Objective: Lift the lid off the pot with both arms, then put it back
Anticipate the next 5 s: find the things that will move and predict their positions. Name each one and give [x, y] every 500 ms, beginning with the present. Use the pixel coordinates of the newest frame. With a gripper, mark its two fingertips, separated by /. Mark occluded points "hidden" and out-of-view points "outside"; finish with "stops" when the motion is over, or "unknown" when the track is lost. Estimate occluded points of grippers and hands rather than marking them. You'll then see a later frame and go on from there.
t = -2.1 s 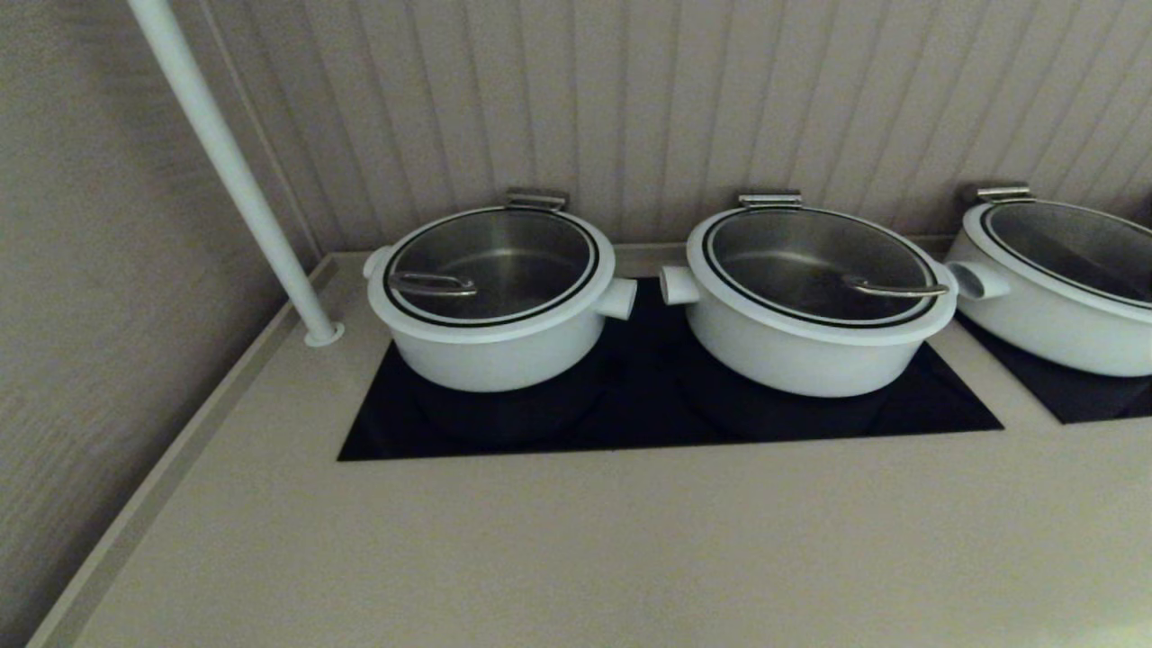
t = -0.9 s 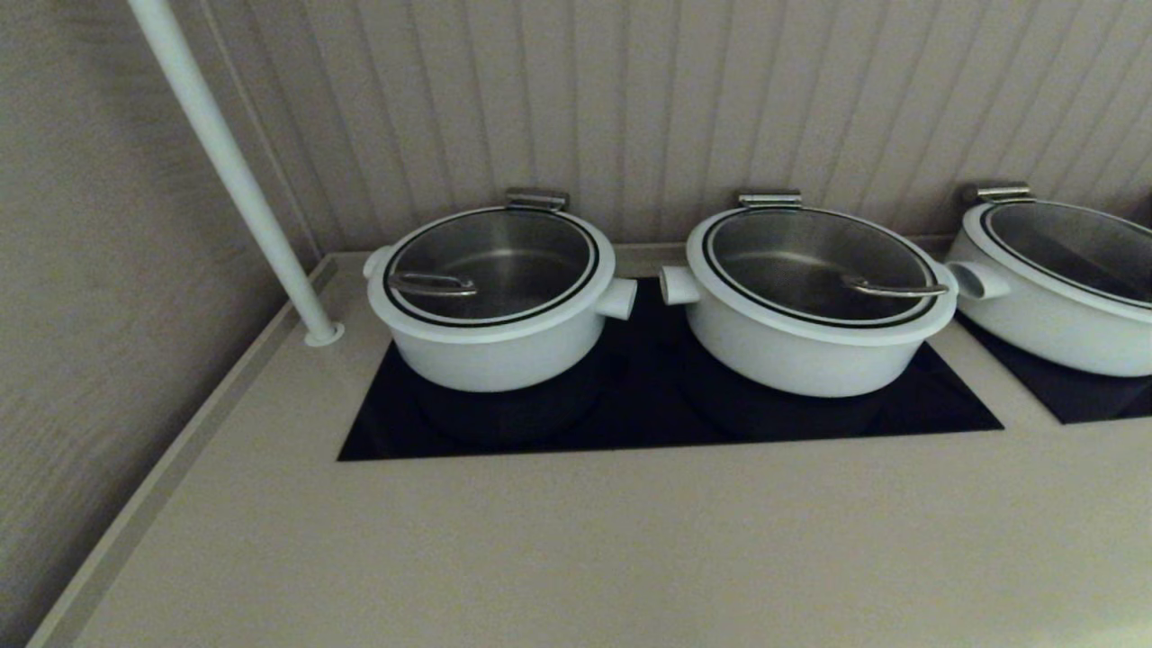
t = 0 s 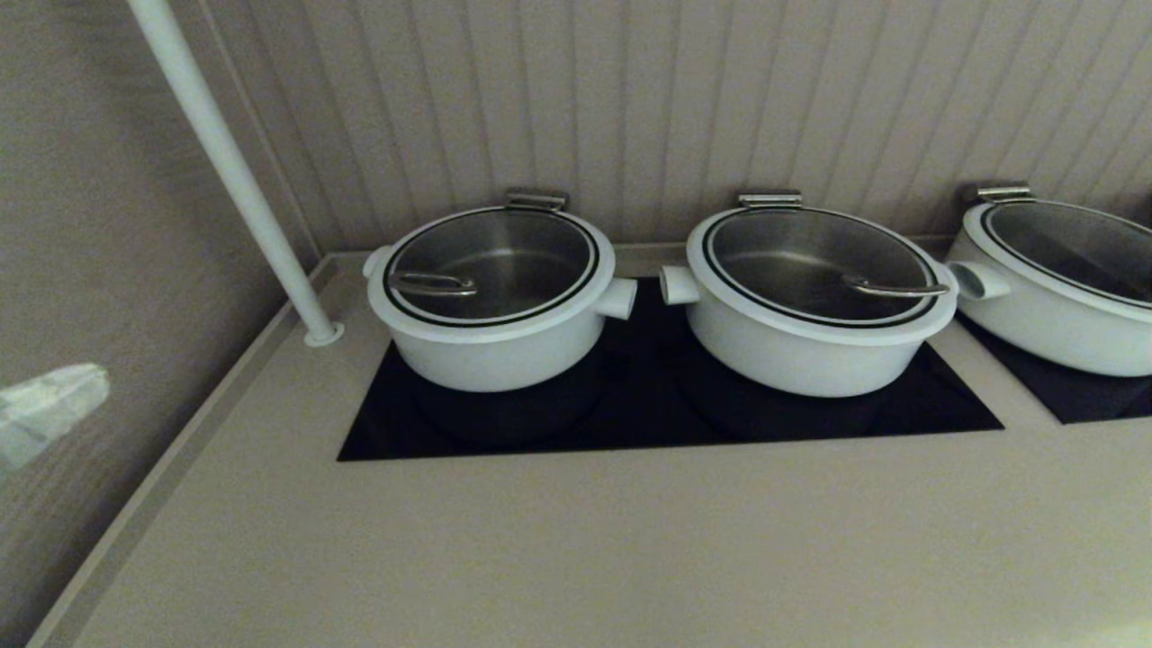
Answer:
robot's left gripper: [101, 354]/[105, 356] [282, 380]/[284, 382] [364, 347]/[366, 349] [400, 365]/[402, 366] [425, 331]/[427, 332] [446, 319]/[448, 320] [452, 318]/[454, 319] [451, 308]/[453, 309] [442, 281]/[444, 282] [437, 281]/[439, 281] [436, 261]/[439, 261]

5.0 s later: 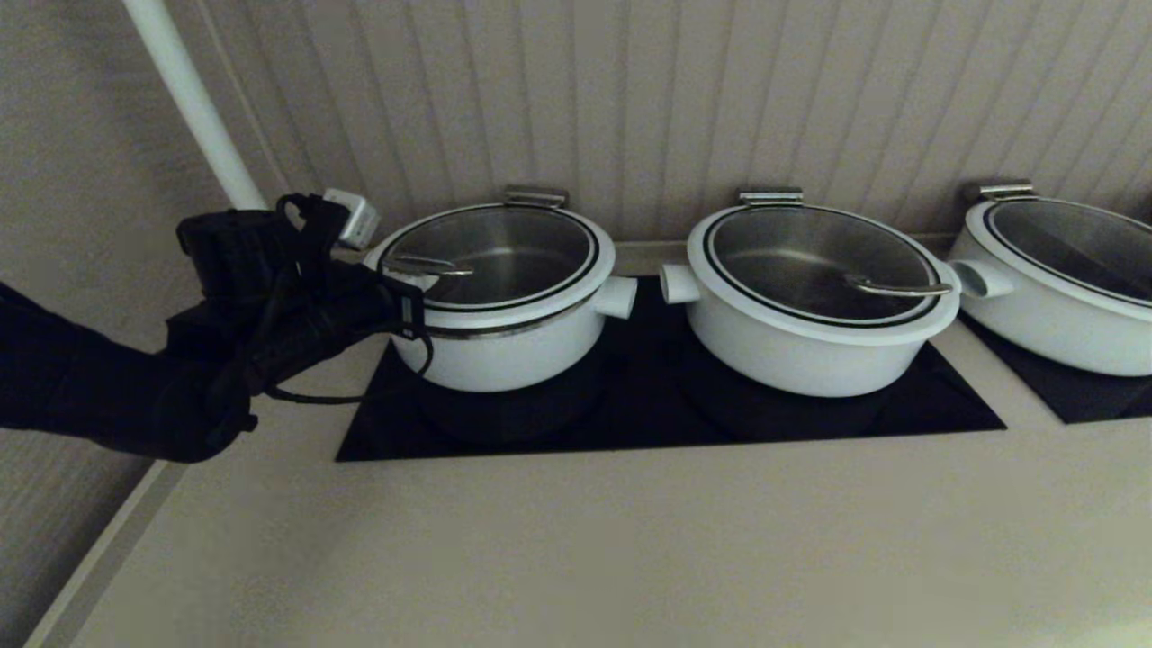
robot's left gripper: [436, 261]/[439, 261] [435, 239]/[438, 240] [435, 235]/[437, 235] [435, 233]/[437, 233] [434, 225]/[436, 225] [433, 221]/[436, 222] [432, 220]/[435, 221] [434, 222]/[436, 223] [436, 228]/[438, 228] [436, 221]/[439, 222] [437, 208]/[439, 209]
robot's right gripper: outside outside outside outside [1084, 629]/[1086, 624] [972, 611]/[972, 606] [857, 527]/[857, 522] [778, 445]/[779, 441] [708, 401]/[709, 398] [679, 375]/[680, 371] [663, 359]/[664, 356]

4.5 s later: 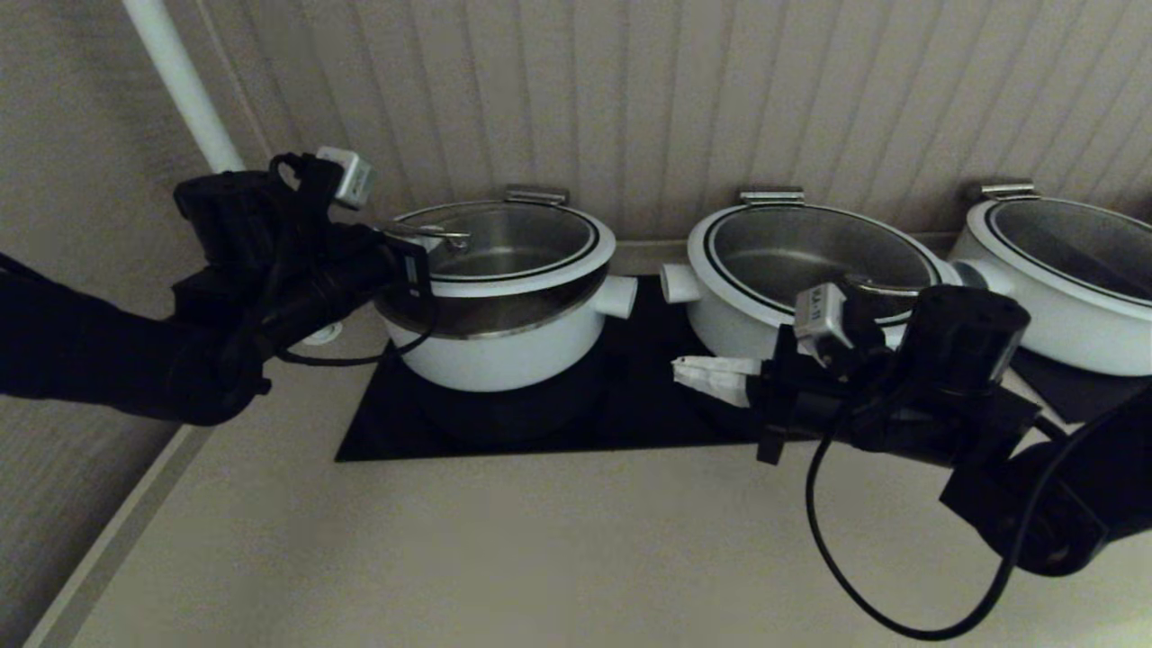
robot's right gripper: [678, 375]/[679, 371] [662, 357]/[663, 354] [647, 337]/[649, 334] [632, 327]/[634, 324] [612, 305]/[614, 303] [606, 304]/[607, 302] [598, 297]/[599, 295] [593, 291]/[595, 289] [588, 285]/[590, 283] [585, 278]/[587, 276] [585, 277]/[587, 275]

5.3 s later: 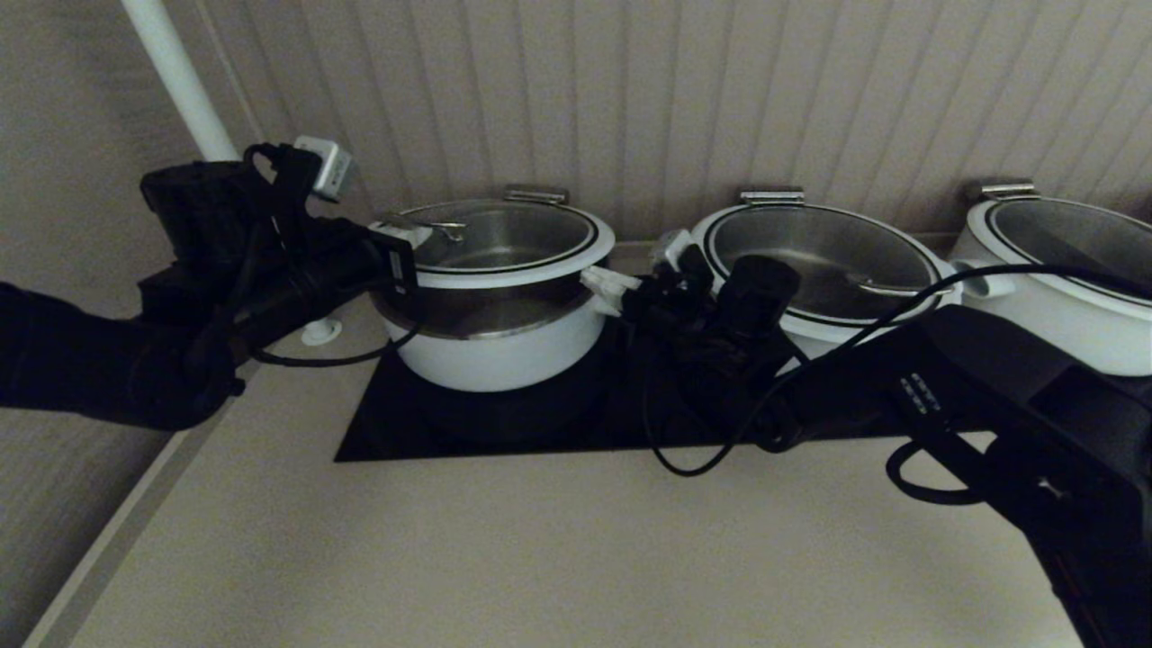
robot's left gripper: [426, 217]/[429, 217] [411, 224]/[414, 224] [389, 223]/[391, 223] [368, 233]/[370, 234] [351, 246]/[354, 246] [341, 275]/[344, 275] [343, 303]/[346, 303] [368, 272]/[371, 273] [405, 265]/[408, 265] [418, 257]/[420, 258] [424, 249]/[426, 250]
robot's right gripper: [585, 276]/[587, 274] [584, 265]/[586, 263] [585, 263]/[587, 261] [585, 263]/[587, 261] [590, 259]/[592, 257] [594, 252]/[596, 251] [594, 242]/[596, 240] stops

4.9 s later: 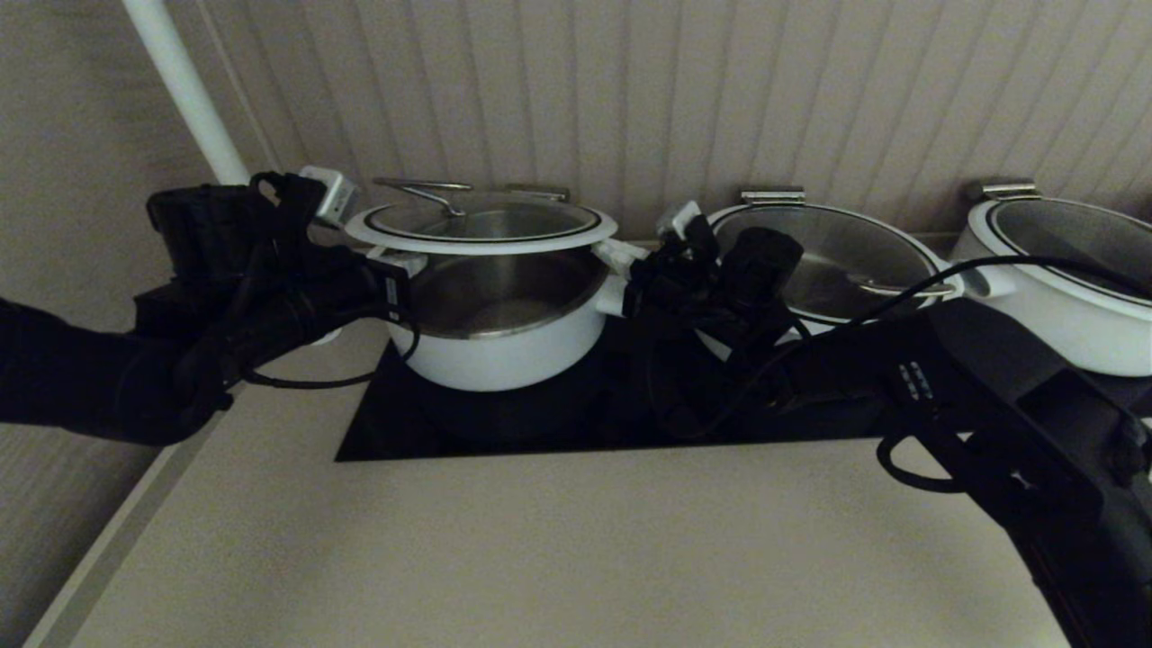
glass pot lid with white rim and metal handle: [481, 223] [481, 219] [481, 212] [481, 208] [481, 207] [480, 208] [479, 205] [479, 203] [479, 201] stops
robot's left gripper: [423, 249]/[426, 249] [422, 239]/[425, 240] [419, 223]/[422, 223] [418, 214]/[420, 214] [418, 211]/[421, 211] [418, 210]/[421, 210] [418, 203]/[420, 203] [414, 201]/[417, 201] [414, 199]/[416, 200] [407, 193]/[410, 193] [404, 186]/[407, 187]
robot's right gripper: [601, 243]/[603, 241] [601, 238]/[603, 236] [602, 231]/[604, 229] [604, 225]/[606, 223] [610, 241]/[612, 239] [620, 279]/[621, 277] [638, 291]/[640, 289] [662, 298]/[664, 296] [709, 316]/[711, 314] [769, 332]/[771, 330] [838, 352]/[841, 350]

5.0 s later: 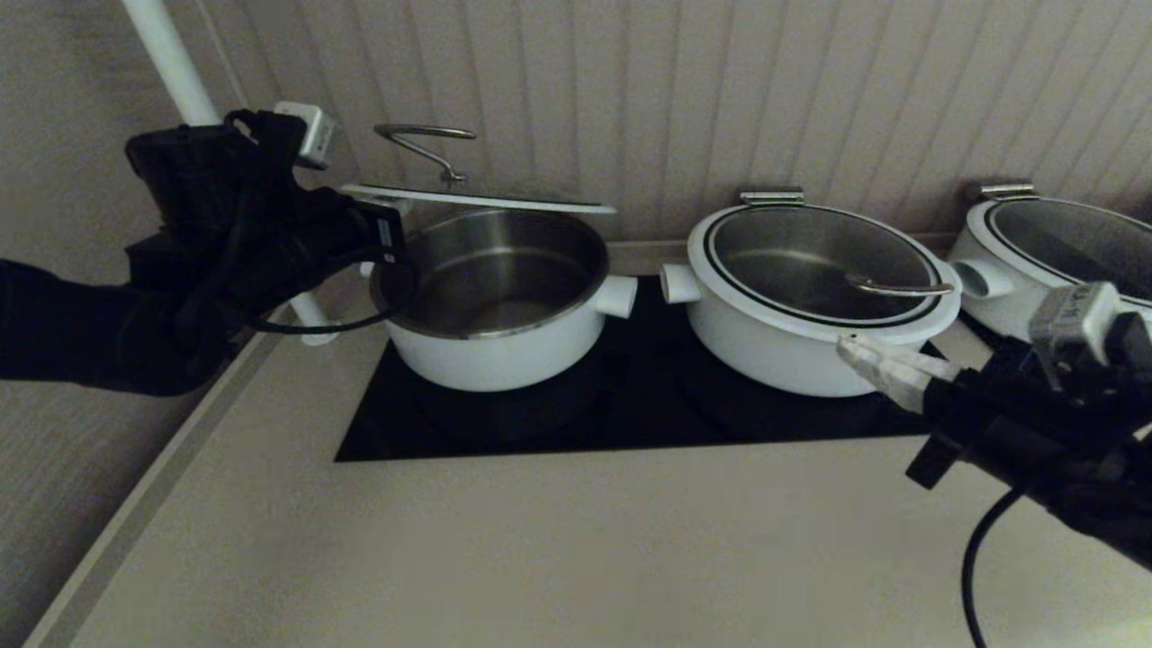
robot's right gripper: [838, 352]/[841, 350] [911, 399]/[914, 396] [992, 435]/[996, 433] [1042, 431]/[1046, 429] [1073, 529]/[1078, 527] outside outside outside stops

